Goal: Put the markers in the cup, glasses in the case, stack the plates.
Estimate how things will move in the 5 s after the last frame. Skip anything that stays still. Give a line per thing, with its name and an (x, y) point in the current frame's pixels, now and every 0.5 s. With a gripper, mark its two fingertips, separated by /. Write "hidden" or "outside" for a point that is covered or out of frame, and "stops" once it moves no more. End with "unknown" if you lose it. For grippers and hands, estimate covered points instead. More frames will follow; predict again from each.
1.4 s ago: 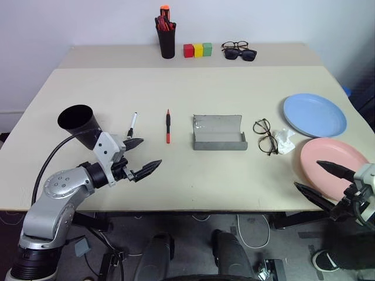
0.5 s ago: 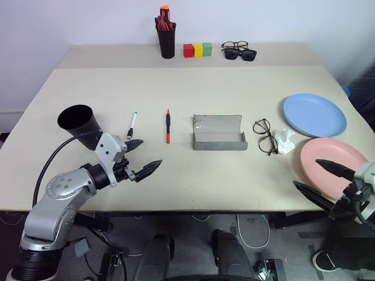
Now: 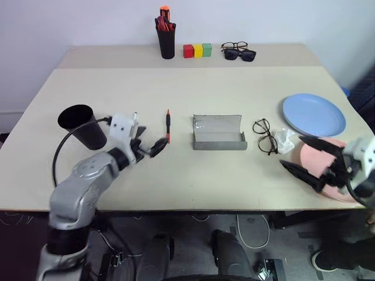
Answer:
red and black pen: (168, 126) (168, 126) (168, 126) (165, 114) (135, 68) (54, 63) (81, 94) (108, 124) (123, 136) (121, 137) (120, 139)
left gripper: (146, 127)/(168, 139) (150, 126)/(169, 133) (154, 125)/(169, 128) (159, 112)/(166, 112) (132, 61)/(136, 61) (46, 56)/(53, 55) (55, 65)/(75, 64) (63, 74)/(96, 73) (80, 88)/(114, 87) (93, 110)/(119, 111) (105, 132)/(125, 135)
right gripper: (299, 137)/(279, 160) (287, 132)/(271, 156) (276, 126)/(262, 152) (269, 121)/(257, 148) (264, 113)/(252, 140) (250, 112)/(241, 138) (254, 112)/(244, 137) (257, 111)/(247, 136) (261, 112)/(250, 136) (265, 113)/(253, 137) (270, 115)/(256, 138)

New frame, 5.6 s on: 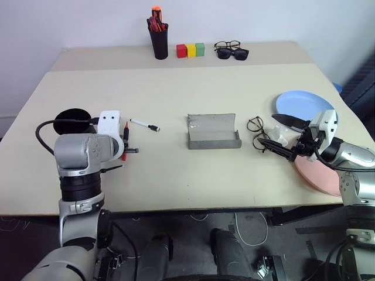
red and black pen: (125, 141) (121, 142) (128, 148) (137, 158) (137, 162) (137, 162) (138, 162) (152, 91) (80, 59) (66, 82) (73, 101)
left gripper: (101, 139)/(126, 140) (94, 140)/(122, 142) (104, 144)/(128, 151) (116, 150)/(136, 164) (121, 149)/(142, 163) (127, 151)/(145, 163) (137, 158)/(141, 161) (152, 80)/(158, 82) (76, 51)/(81, 50) (60, 73)/(64, 71) (69, 94)/(74, 93)
right gripper: (271, 115)/(257, 138) (271, 115)/(257, 138) (271, 117)/(257, 139) (271, 119)/(257, 142) (273, 122)/(259, 144) (270, 137)/(262, 167) (265, 142)/(261, 173) (254, 128)/(248, 158) (232, 107)/(228, 137) stops

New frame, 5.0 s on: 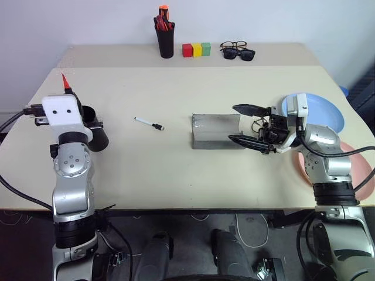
red and black pen: (73, 101) (87, 124) hidden hidden hidden hidden hidden hidden hidden (92, 127) (93, 127)
white marker with black cap: (149, 124) (151, 123) (150, 123) (149, 123) (150, 122) (149, 123) (148, 125) (151, 123) (150, 123) (150, 123) (157, 125)
left gripper: (69, 94)/(74, 93) (63, 91)/(103, 88) (113, 96)/(141, 102) (139, 95)/(147, 109) (143, 97)/(140, 113) (144, 105)/(140, 120) (145, 114)/(141, 128) (150, 118)/(147, 131) (150, 119)/(147, 128) (150, 121)/(148, 126) (159, 123)/(158, 127)
right gripper: (232, 107)/(228, 136) (236, 107)/(230, 135) (249, 109)/(241, 136) (255, 111)/(245, 137) (257, 114)/(244, 139) (259, 118)/(246, 143) (262, 121)/(247, 146) (262, 115)/(248, 140) (267, 120)/(251, 144) (273, 128)/(256, 151) (277, 129)/(258, 152)

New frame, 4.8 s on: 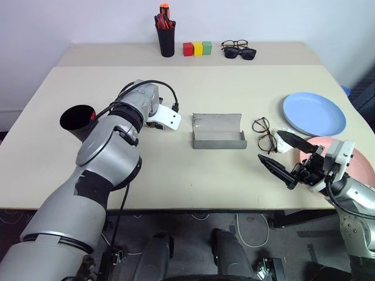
white marker with black cap: (149, 123) (168, 128) (169, 50) (108, 70) (62, 93) (81, 118) (81, 126) (81, 130) stops
gray glasses case: (218, 132) (219, 132) (213, 132) (215, 132) (217, 132) (217, 132) (217, 132) (218, 132) (220, 133) (221, 136) (219, 145)
blue plate: (314, 114) (316, 115) (306, 112) (309, 113) (312, 115) stops
pink plate: (338, 169) (339, 170) (330, 164) (333, 166) (335, 168) (335, 168) (336, 168) stops
left gripper: (151, 121)/(149, 125) (172, 126)/(171, 130) (166, 46)/(171, 48) (105, 66)/(110, 67) (59, 90)/(63, 89) (78, 113)/(84, 112) (148, 113)/(157, 120) (197, 119)/(206, 133) (210, 136)/(212, 147) (210, 150)/(211, 154) (208, 161)/(209, 165)
right gripper: (277, 131)/(258, 155) (277, 126)/(258, 149) (264, 137)/(258, 165) (249, 130)/(246, 159) (237, 125)/(236, 153) (238, 124)/(236, 153) (261, 136)/(251, 162) (282, 149)/(263, 171) (294, 157)/(268, 178) (297, 154)/(272, 175) (293, 147)/(270, 169)

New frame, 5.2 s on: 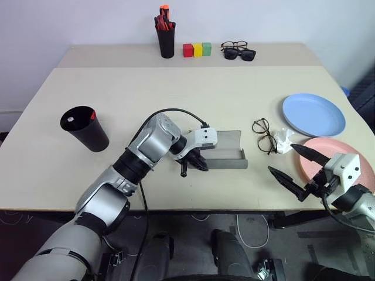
black cup: (84, 128) (84, 128) (84, 128) (82, 129) (79, 130) stops
gray glasses case: (218, 150) (215, 150) (215, 150) (213, 150) stops
round thin-framed glasses: (265, 136) (265, 136) (265, 136) (262, 136) (260, 135) (258, 134) (252, 134) (248, 129) (223, 125) (214, 139) (215, 148)
blue plate: (314, 115) (314, 115) (314, 115) (312, 114) (309, 113) stops
left gripper: (207, 167)/(208, 170) (206, 159)/(207, 179) (207, 125)/(210, 153) (203, 131)/(206, 160) (200, 137)/(202, 167) (197, 140)/(199, 172) (197, 137)/(200, 170) (195, 137)/(199, 168) (185, 136)/(190, 166) (162, 140)/(167, 170) (158, 147)/(159, 180)
right gripper: (290, 145)/(268, 166) (288, 146)/(266, 164) (287, 134)/(271, 151) (279, 133)/(264, 147) (270, 132)/(258, 142) (262, 129)/(251, 138) (256, 129)/(252, 133) (251, 126)/(250, 129) (226, 122)/(225, 125) (218, 136)/(217, 139) (220, 144)/(219, 150)

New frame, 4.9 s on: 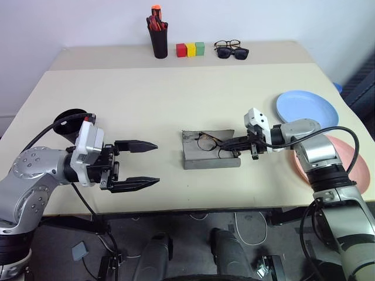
red and black pen: (87, 131) (87, 131) (96, 127) stops
white marker with black cap: (74, 133) (74, 133) (83, 129) stops
black cup: (77, 131) (77, 131) (87, 127) stops
gray glasses case: (210, 150) (211, 150) (217, 151) (217, 152) (217, 156) (220, 162) stops
round thin-framed glasses: (217, 146) (210, 155) (217, 155) (216, 155) (215, 155) hidden hidden hidden hidden hidden hidden
blue plate: (307, 112) (307, 112) (318, 117) (316, 116) (315, 116) (318, 116) (316, 114) (314, 112) stops
pink plate: (332, 166) (332, 166) (341, 172) (340, 171) (339, 170) (342, 171) (343, 167) (343, 162) (347, 164) stops
left gripper: (158, 147)/(160, 180) (155, 148)/(156, 179) (182, 118)/(192, 138) (206, 111)/(207, 114) (206, 139)/(207, 142) (211, 151)/(212, 157) (220, 143)/(219, 158) (228, 135)/(226, 160) (231, 134)/(229, 163) (227, 134)/(227, 163) (227, 135)/(227, 163)
right gripper: (220, 143)/(219, 146) (218, 144)/(219, 162) (255, 148)/(250, 173) (289, 172)/(273, 195) (296, 163)/(274, 184) (308, 156)/(284, 170) (319, 143)/(301, 153) (330, 129)/(319, 136) (339, 114)/(329, 122) (325, 139)/(298, 154) (318, 166)/(302, 173)

